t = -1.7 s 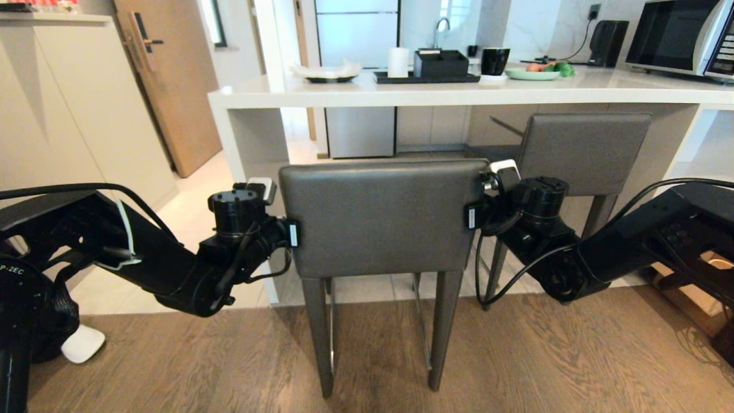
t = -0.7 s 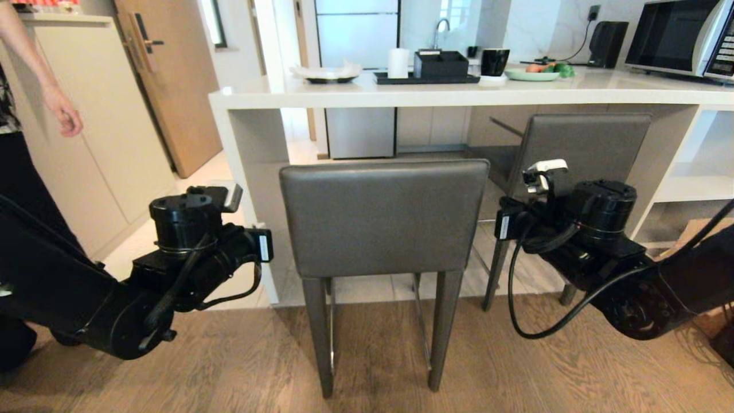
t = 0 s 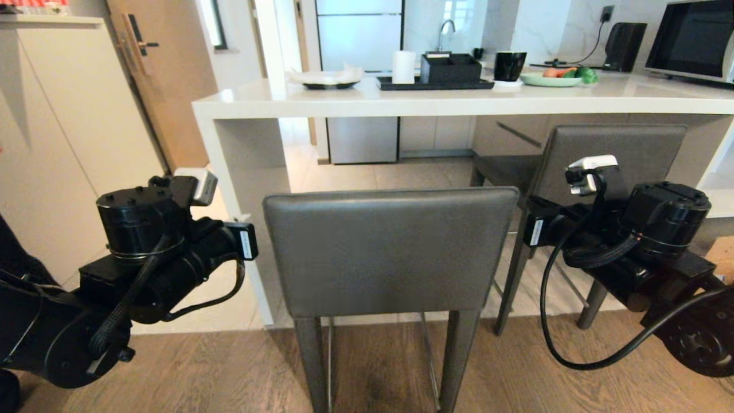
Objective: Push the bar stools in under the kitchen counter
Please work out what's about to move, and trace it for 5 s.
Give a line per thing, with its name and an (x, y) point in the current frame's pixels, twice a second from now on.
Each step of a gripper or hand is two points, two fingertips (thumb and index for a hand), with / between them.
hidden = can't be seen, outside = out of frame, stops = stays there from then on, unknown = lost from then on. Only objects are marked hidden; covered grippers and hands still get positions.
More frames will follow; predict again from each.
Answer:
robot's left gripper: (250, 211)/(251, 212) (248, 225)/(250, 225) (261, 232)/(262, 233) (267, 227)/(269, 227) (279, 226)/(281, 226) (278, 228)/(279, 228) (255, 232)/(256, 232) (276, 231)/(278, 231) (283, 227)/(284, 227) stops
robot's right gripper: (530, 194)/(531, 194) (539, 209)/(540, 209) (528, 217)/(529, 217) (518, 212)/(519, 212) (510, 212)/(511, 212) (511, 212)/(512, 212) (550, 206)/(551, 206) (523, 206)/(524, 206) (496, 209)/(497, 209) stops

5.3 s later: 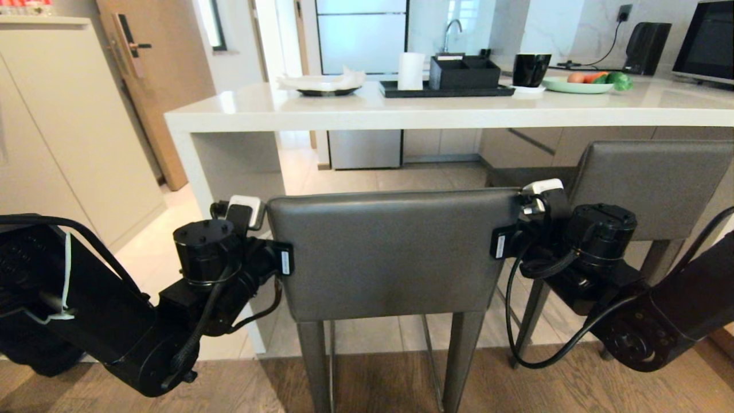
human hand: outside outside (56, 87)/(48, 101) outside outside outside (288, 49)/(286, 54) outside outside outside outside
robot's left gripper: (282, 225)/(283, 225) (281, 225)/(283, 225) (282, 224)/(284, 225) (281, 225)/(283, 225) (250, 236)/(252, 236) (218, 239)/(219, 239) (128, 243)/(130, 243) outside outside outside outside
robot's right gripper: (495, 209)/(496, 209) (495, 210)/(496, 210) (495, 214)/(496, 213) (497, 217)/(498, 216) (526, 212)/(527, 212) (571, 217)/(572, 217) (673, 220)/(675, 219) outside outside outside outside

